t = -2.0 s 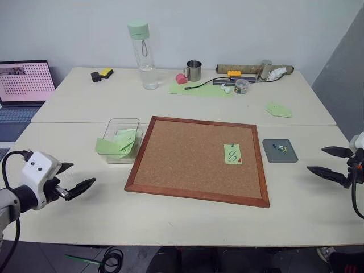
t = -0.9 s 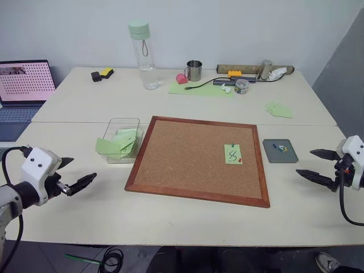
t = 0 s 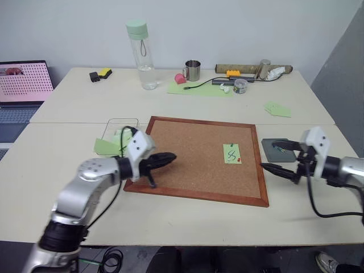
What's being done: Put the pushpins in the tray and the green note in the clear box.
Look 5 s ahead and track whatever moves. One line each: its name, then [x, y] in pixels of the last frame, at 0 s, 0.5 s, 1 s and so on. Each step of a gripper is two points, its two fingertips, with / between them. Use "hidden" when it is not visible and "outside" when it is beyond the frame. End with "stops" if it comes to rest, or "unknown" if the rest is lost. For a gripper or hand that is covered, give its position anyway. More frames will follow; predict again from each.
left gripper: [176, 157]/[174, 155] [195, 162]/[193, 160] [194, 162]/[192, 160] [194, 163]/[192, 161] stops
right gripper: [260, 164]/[272, 143] [229, 147]/[242, 131] [227, 146]/[237, 135] [230, 144]/[231, 142] [230, 140]/[231, 138] [249, 136]/[250, 134] [273, 150]/[275, 147] [255, 158]/[269, 143] [243, 162]/[252, 153] [236, 164]/[240, 160] [240, 160]/[242, 158]

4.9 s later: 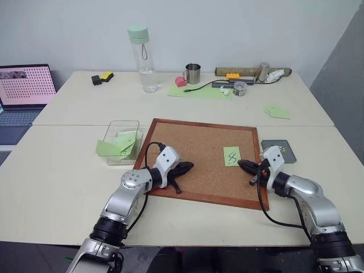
green note marked 55: [232, 156] [232, 156] [232, 156] [232, 156] [232, 156] [232, 156] [232, 156] [232, 151] [232, 145] [228, 138] [223, 138]
white pushpin: [228, 163] [228, 163] [228, 163] [228, 163] [228, 163] [228, 163] [228, 163] hidden hidden [223, 148] [219, 146]
left gripper: [194, 165]/[192, 163] [194, 165]/[192, 164] [194, 165]/[193, 164] [195, 165]/[193, 164] [194, 165]/[193, 164] [194, 165]/[192, 164] [194, 165]/[192, 164] [194, 165]/[193, 164] [197, 163]/[195, 161] [207, 150]/[206, 148] [218, 137]/[221, 133]
right gripper: [238, 163]/[239, 161] [251, 151]/[252, 149] [271, 153]/[273, 151] [274, 154]/[284, 151] [256, 158]/[268, 151] [234, 162]/[246, 153] [223, 164]/[232, 154] [225, 158]/[229, 153] [226, 152]/[227, 150] [221, 148]/[222, 146] [217, 147]/[218, 145]

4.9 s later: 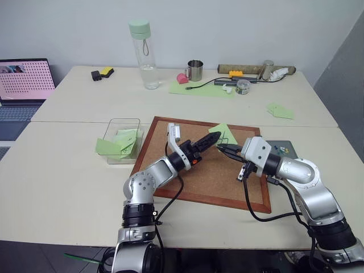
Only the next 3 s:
green note marked 55: [224, 137] [221, 139] [218, 141] [216, 141] [214, 139] [210, 138] [137, 115]
white pushpin: [219, 147] [218, 145] [217, 144] [217, 143] hidden [283, 150] hidden
left gripper: [218, 137]/[221, 133] [218, 138]/[220, 134] [218, 139]/[220, 136] [218, 139]/[219, 136] [217, 136]/[218, 133] [212, 135]/[213, 132] [142, 114]/[141, 110]
right gripper: [217, 147]/[218, 145] [216, 146]/[218, 144] [216, 145]/[217, 142] [237, 146]/[239, 144] [280, 151]/[281, 149] [274, 150]/[291, 143] [238, 144]/[250, 121]

